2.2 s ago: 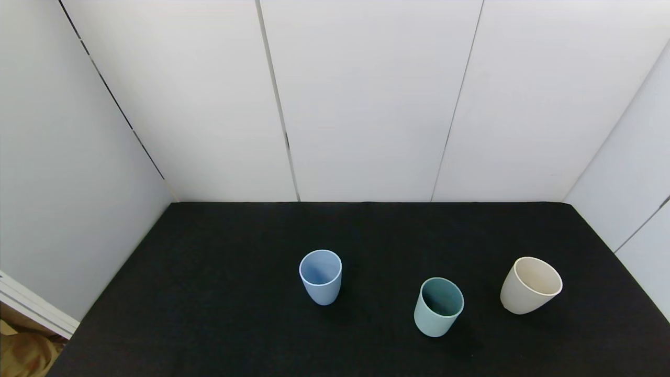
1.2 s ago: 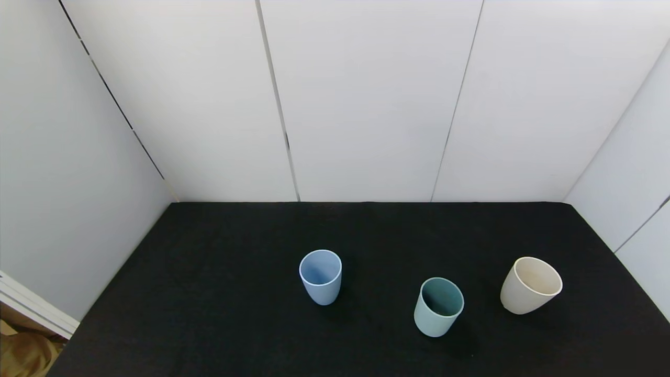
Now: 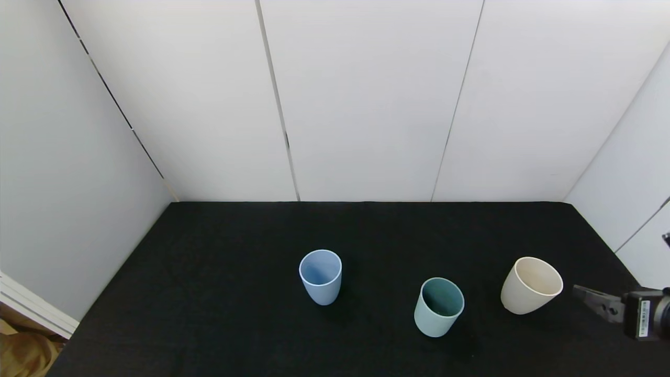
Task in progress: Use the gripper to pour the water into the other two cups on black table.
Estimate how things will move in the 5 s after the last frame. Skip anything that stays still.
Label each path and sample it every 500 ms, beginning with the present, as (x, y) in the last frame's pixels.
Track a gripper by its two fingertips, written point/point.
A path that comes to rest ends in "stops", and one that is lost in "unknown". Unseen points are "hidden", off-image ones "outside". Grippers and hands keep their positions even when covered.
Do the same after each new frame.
cream cup: (531, 286) (531, 286) (531, 286) (531, 286) (531, 286) (531, 286) (531, 285) (535, 280) (544, 267) (556, 249) (553, 247)
robot's right gripper: (579, 289)/(639, 290) (551, 310)/(604, 309) (531, 309)/(580, 307) (518, 296)/(564, 294) (511, 291)/(555, 290) (506, 287)/(550, 286) (511, 287)/(544, 286) (512, 284)/(544, 283) (520, 273)/(553, 272) (532, 251)/(567, 241) (527, 260)/(560, 238)

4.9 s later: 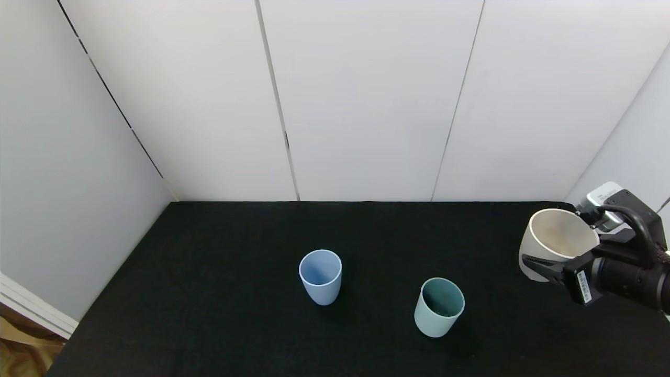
cream cup: (556, 245) (541, 249) (519, 251) (501, 255) (493, 260) (488, 262) (484, 263) (480, 261) (477, 258) (474, 254) (472, 253)
robot's right gripper: (529, 257)/(564, 238) (521, 272)/(549, 242) (503, 272)/(527, 239) (494, 279)/(513, 242) (491, 281)/(504, 242) (487, 283)/(496, 243) (489, 283)/(494, 242) (490, 277)/(491, 237) (488, 272)/(485, 232) (487, 267)/(480, 228) (486, 265)/(476, 226)

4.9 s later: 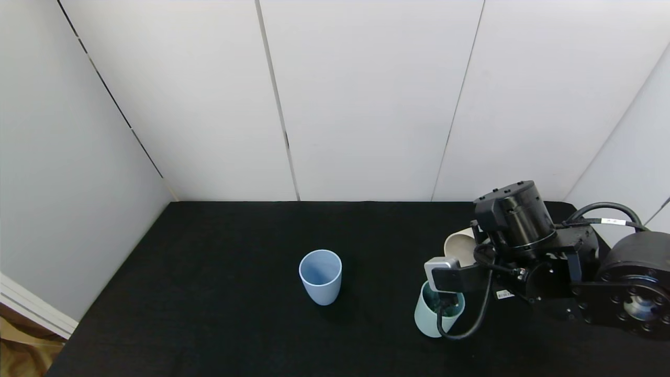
cream cup: (472, 253) (472, 253) (471, 250) (462, 226) (428, 204) (383, 206) (359, 225) (352, 230) (352, 229) (352, 226) (344, 213)
robot's right gripper: (486, 265)/(476, 227) (486, 264)/(475, 226) (475, 271)/(474, 231) (471, 250)/(480, 209) (427, 219)/(439, 177) (386, 224)/(394, 183) (370, 235)/(370, 196) (360, 233)/(355, 196) (356, 241)/(348, 205) (355, 245)/(344, 211) (346, 230)/(331, 198)

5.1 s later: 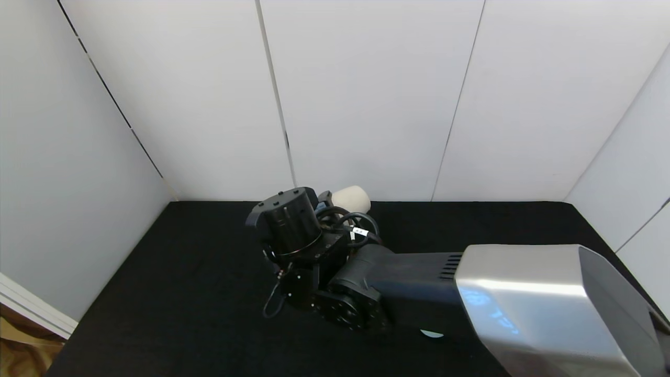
cream cup: (342, 209) (344, 214) (372, 210) (407, 194) (450, 196) (500, 214) (544, 234) (546, 261) (537, 279) (529, 288) (527, 292)
robot's right gripper: (345, 227)/(329, 196) (346, 231)/(331, 200) (360, 237)/(358, 203) (389, 217)/(403, 182) (446, 206)/(476, 180) (495, 222)/(531, 205) (518, 242)/(555, 232) (525, 273)/(562, 265) (513, 283)/(548, 277) (505, 292)/(538, 288) (504, 294)/(537, 290)

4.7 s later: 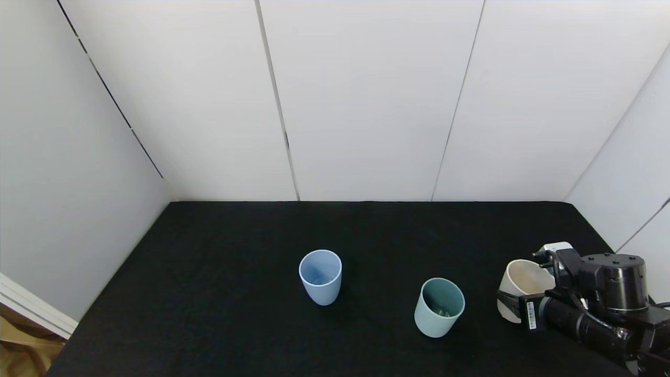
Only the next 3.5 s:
robot's right gripper: (504, 294)/(537, 290) (503, 295)/(536, 290) (500, 296)/(535, 292) (496, 293)/(538, 288) (505, 274)/(552, 267) (537, 264)/(592, 257) (608, 291)/outside outside

